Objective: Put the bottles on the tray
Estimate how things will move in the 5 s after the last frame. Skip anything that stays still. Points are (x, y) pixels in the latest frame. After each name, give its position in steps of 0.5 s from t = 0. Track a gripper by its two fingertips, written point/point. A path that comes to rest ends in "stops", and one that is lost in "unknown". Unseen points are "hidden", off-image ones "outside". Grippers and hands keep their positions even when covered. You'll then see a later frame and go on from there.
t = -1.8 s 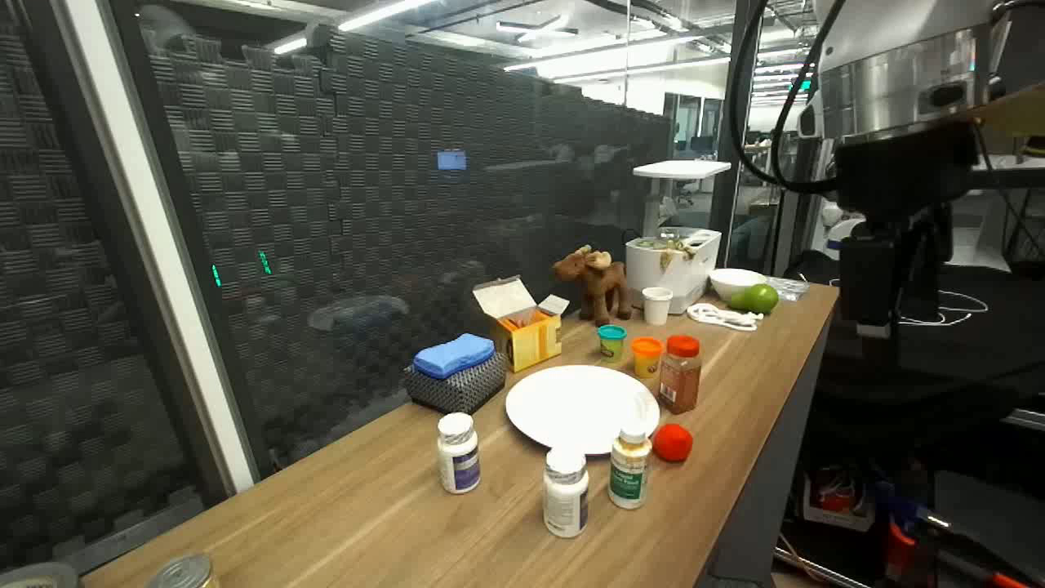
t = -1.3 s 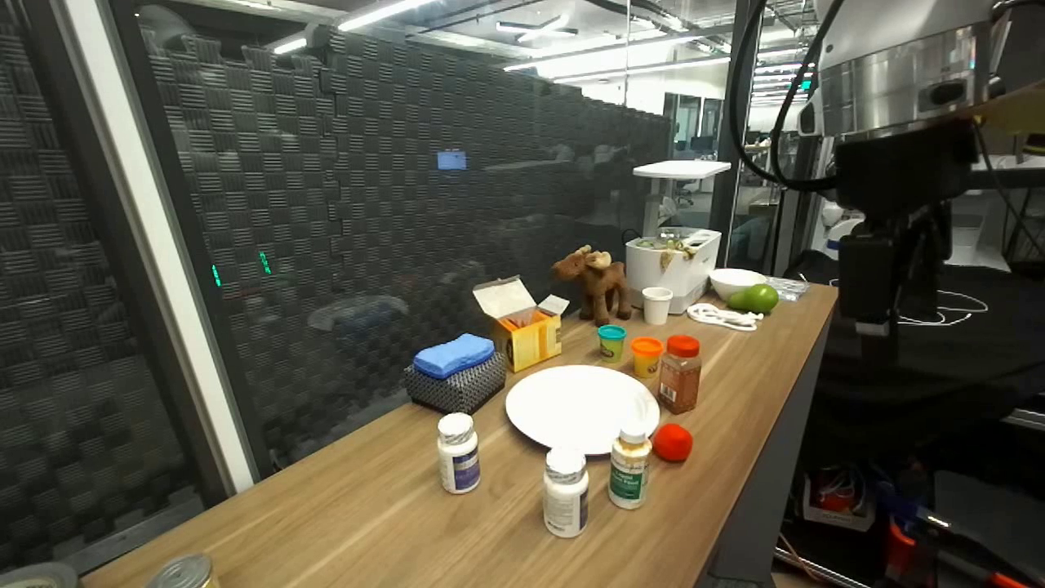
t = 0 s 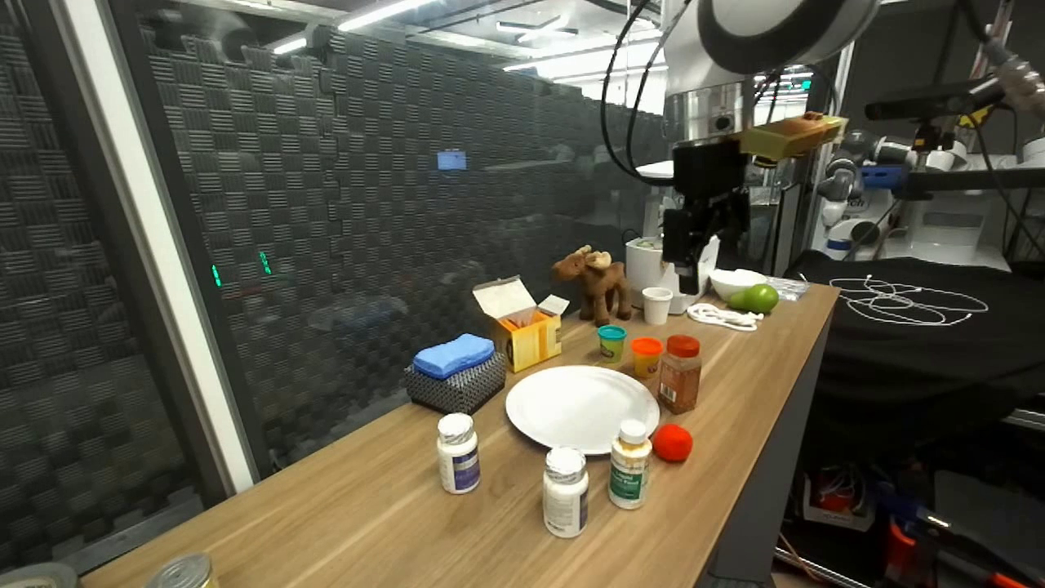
yellow tub with teal lid: (611, 343) (611, 343) (611, 343) (610, 342) (607, 331) (600, 325) (585, 350) (579, 385) stops
gripper: (730, 270)/(695, 293) (654, 279)/(617, 293) (633, 308)/(599, 322) (626, 326)/(594, 341) (621, 336)/(605, 344) (601, 317)/(585, 326) (586, 350)/(570, 362) (575, 371)/(558, 384) (566, 347)/(546, 359) (606, 307)/(564, 325) (683, 303)/(638, 317)

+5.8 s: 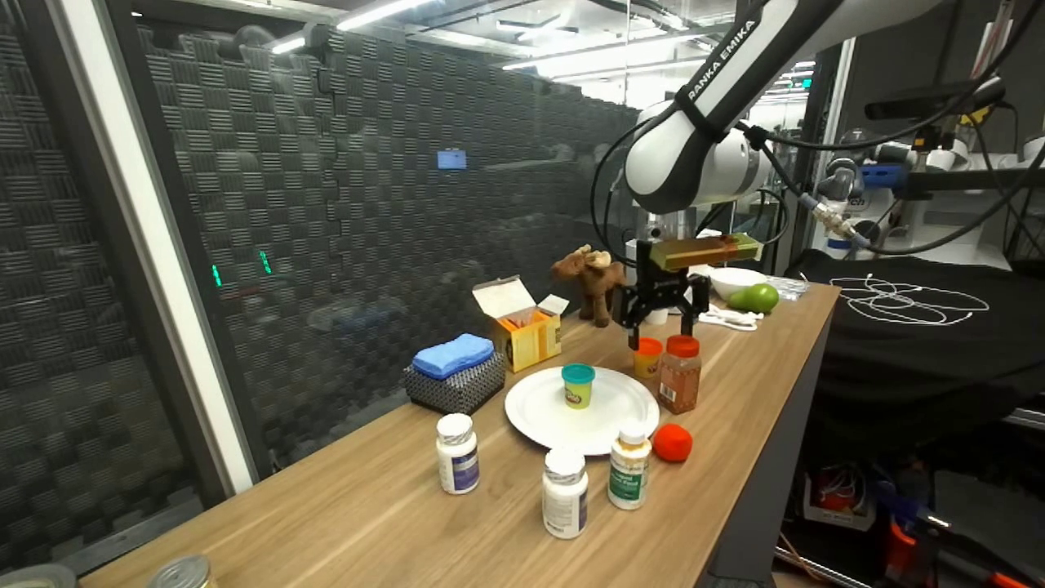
yellow tub with orange lid: (647, 358) (647, 358) (647, 358) (642, 358) (622, 325) (623, 350) (628, 384) (623, 388) (616, 387) stops
gripper: (686, 341)/(638, 350) (685, 354)/(639, 364) (666, 347)/(633, 353) (657, 350)/(631, 355) (634, 310)/(607, 314) (644, 357)/(616, 364) (645, 377)/(618, 385) (624, 375)/(597, 381) (619, 373)/(595, 381) (626, 375)/(603, 387) (623, 334)/(583, 352)

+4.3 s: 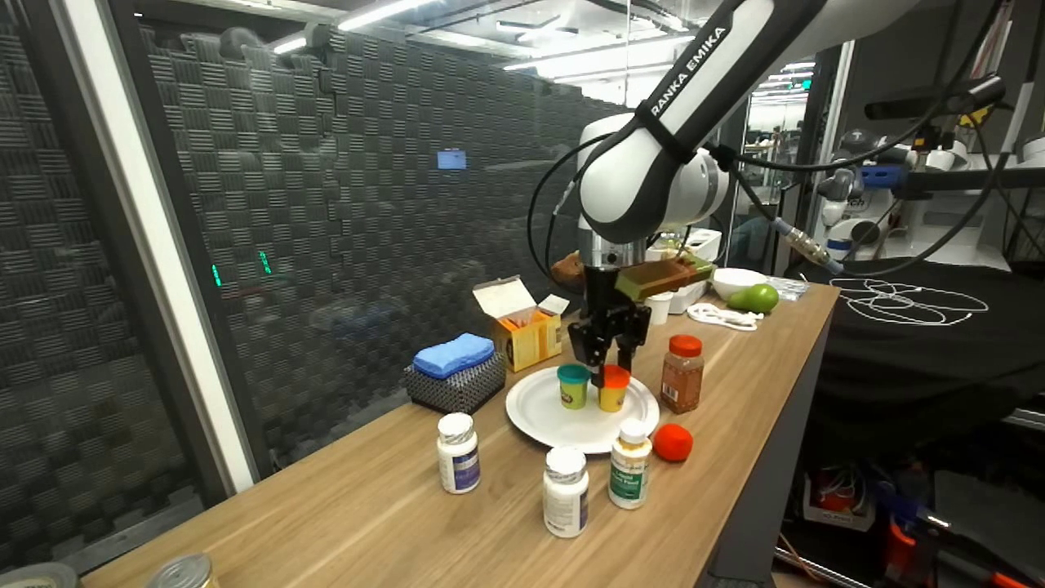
spice jar with red cap: (682, 374) (682, 374) (682, 374) (682, 374) (682, 374) (682, 374) (682, 374) (681, 374) (670, 345) (661, 343) (652, 367)
gripper: (624, 376)/(601, 386) (628, 361)/(594, 379) (638, 305)/(592, 318) (709, 304)/(655, 319) (725, 322)/(670, 338) (728, 335)/(674, 349) (712, 342)/(668, 353) (704, 349)/(677, 356) (695, 317)/(668, 325) (681, 307)/(653, 317) (679, 334)/(651, 344)

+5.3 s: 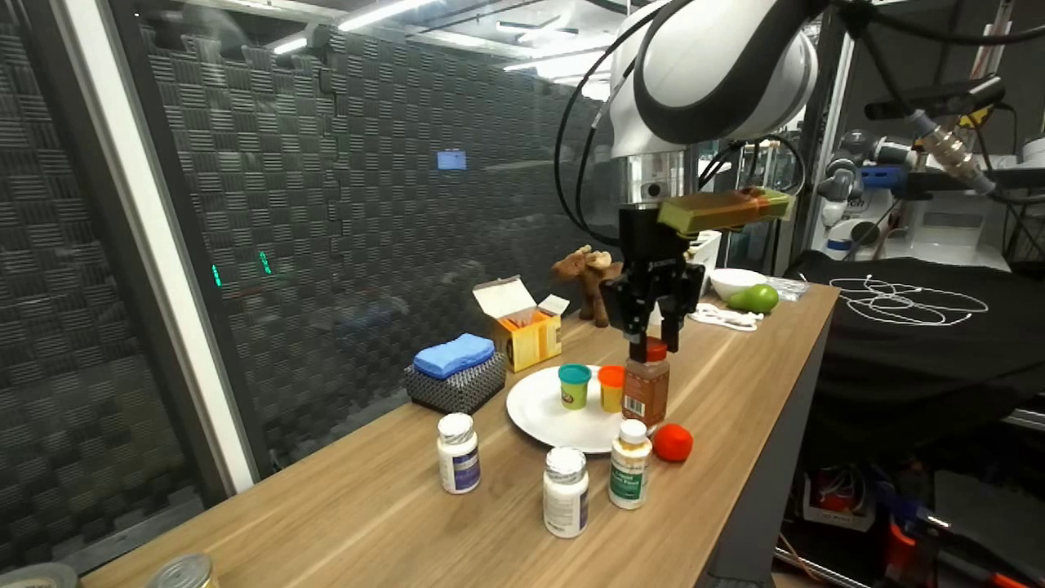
spice jar with red cap: (647, 384) (623, 393) (619, 391) (622, 384) stops
gripper: (669, 350)/(642, 360) (642, 362)/(616, 371) (642, 362)/(617, 372) (645, 354)/(621, 364) (646, 352)/(613, 367) (637, 327)/(591, 353) (571, 328)/(523, 360) (525, 389)/(476, 425) (492, 410)/(441, 450) (483, 416)/(435, 457) (471, 427)/(447, 447)

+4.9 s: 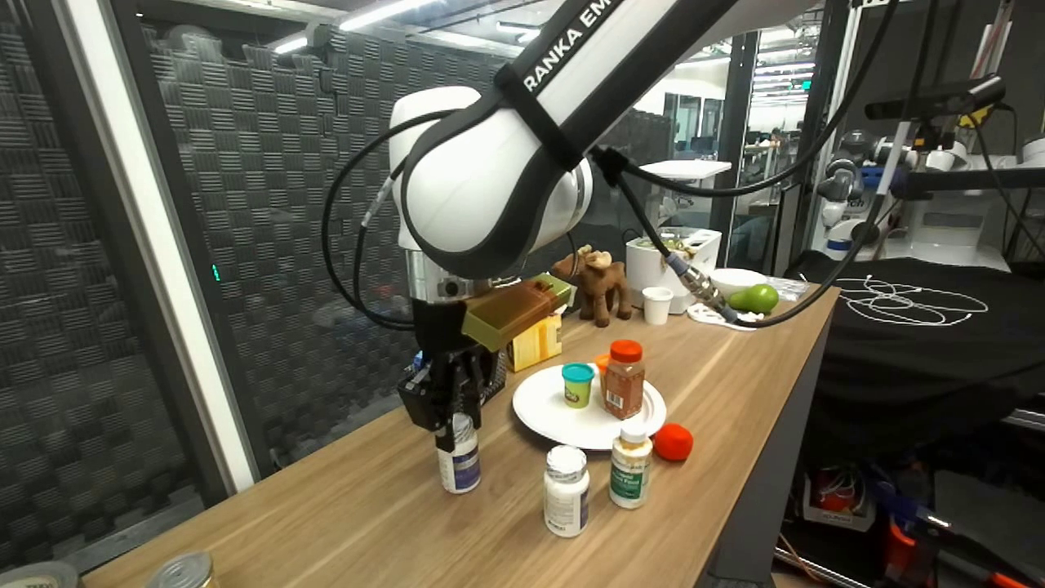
white bottle with purple label: (459, 452) (456, 417) (488, 351) (532, 353) (554, 368) (558, 387) stops
gripper: (472, 425)/(446, 448) (468, 398)/(446, 417) (501, 327)/(478, 341) (549, 332)/(528, 344) (567, 349)/(545, 360) (571, 364)/(549, 376) (576, 375)/(554, 387) (565, 368)/(543, 379) (567, 363)/(532, 381) (545, 344)/(494, 369) (570, 392)/(513, 428)

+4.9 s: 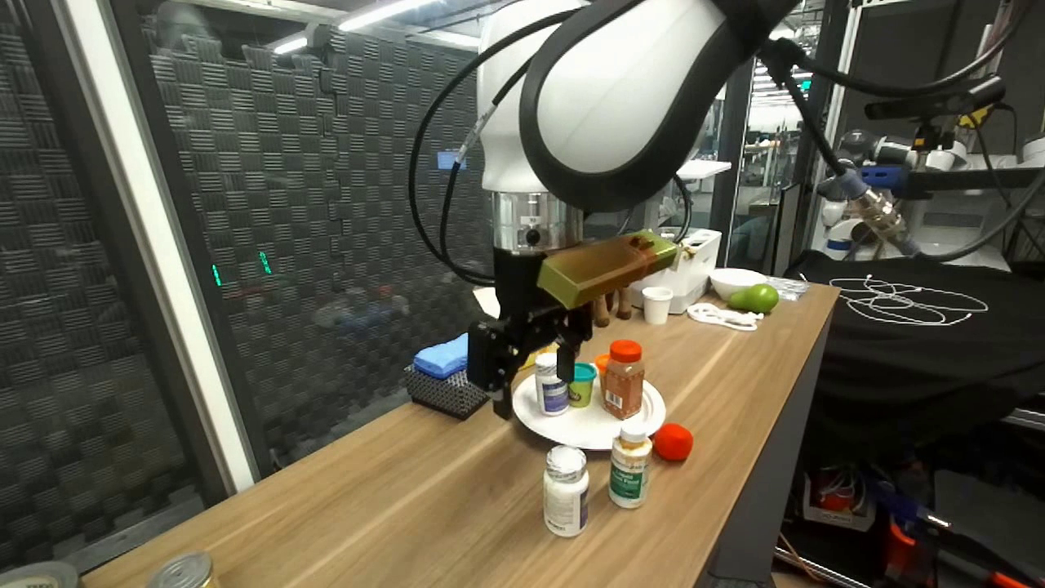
white bottle with white label: (565, 492) (565, 492) (565, 492) (565, 492) (565, 492) (565, 492) (561, 445) (557, 395) (581, 381) (590, 397) (588, 399)
gripper: (563, 381)/(506, 415) (595, 442)/(544, 490) (597, 438)/(552, 485) (599, 428)/(555, 476) (589, 442)/(553, 485) (576, 454)/(555, 477) (556, 400)/(532, 416) (570, 363)/(545, 376) (595, 354)/(570, 365) (605, 371)/(580, 383) (599, 371)/(575, 382)

